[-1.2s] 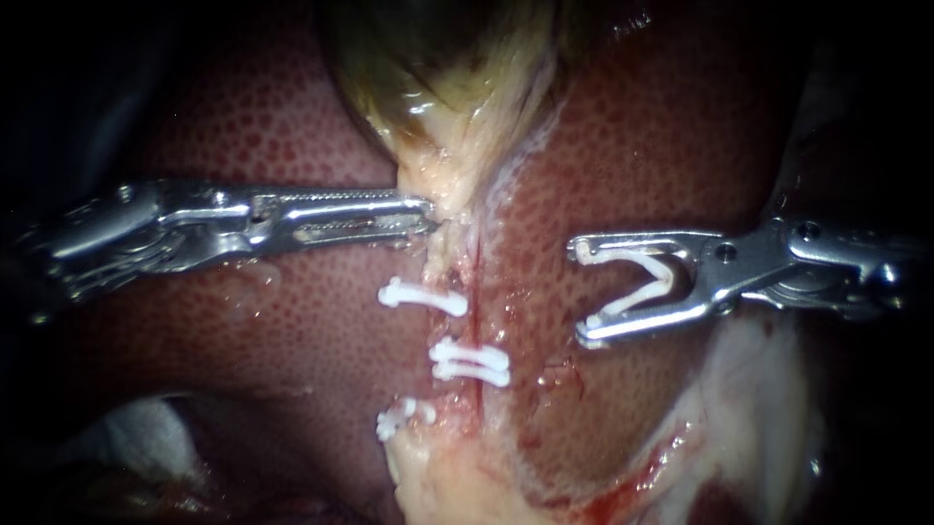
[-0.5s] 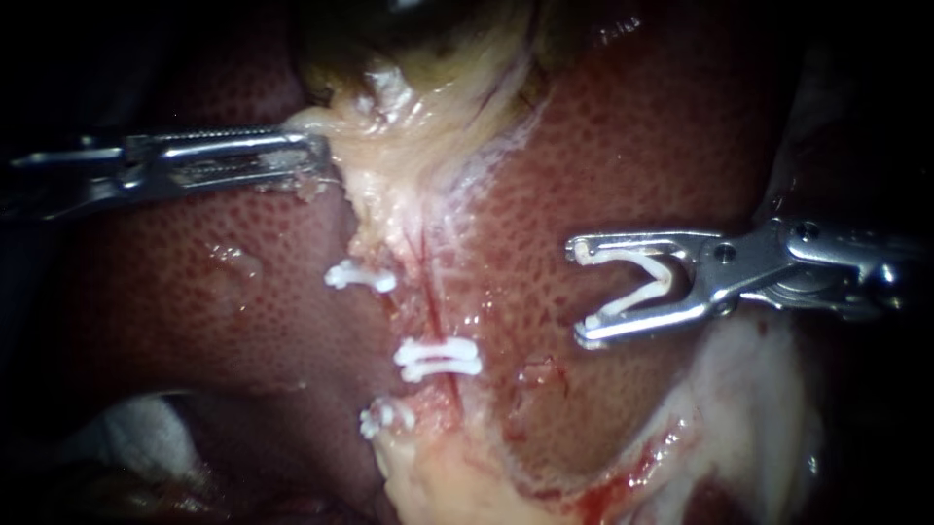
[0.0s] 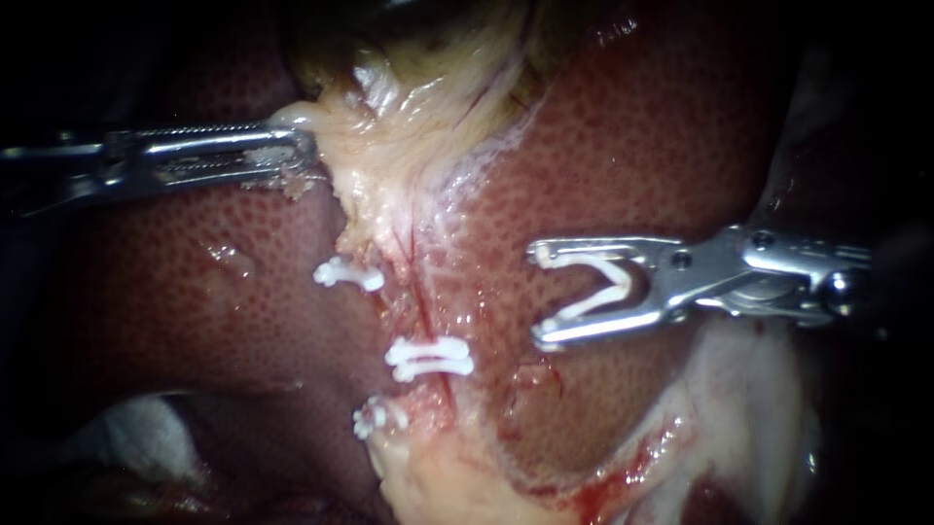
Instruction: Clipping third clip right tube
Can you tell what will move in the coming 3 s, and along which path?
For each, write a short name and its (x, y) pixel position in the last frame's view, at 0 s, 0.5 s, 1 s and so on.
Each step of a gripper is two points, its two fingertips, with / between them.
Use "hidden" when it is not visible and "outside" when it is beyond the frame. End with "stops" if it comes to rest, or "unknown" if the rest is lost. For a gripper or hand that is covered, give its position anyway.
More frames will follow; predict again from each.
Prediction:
white surgical clip: (587, 286) (527, 301) (467, 316) (420, 326) (427, 313) (430, 299) (430, 287)
right clip applier gripper: (528, 251)/(536, 340) (474, 270)/(475, 355) (420, 288)/(415, 370) (378, 300)/(368, 378) (385, 286)/(374, 359) (388, 279)/(378, 332) (384, 281)/(378, 300)

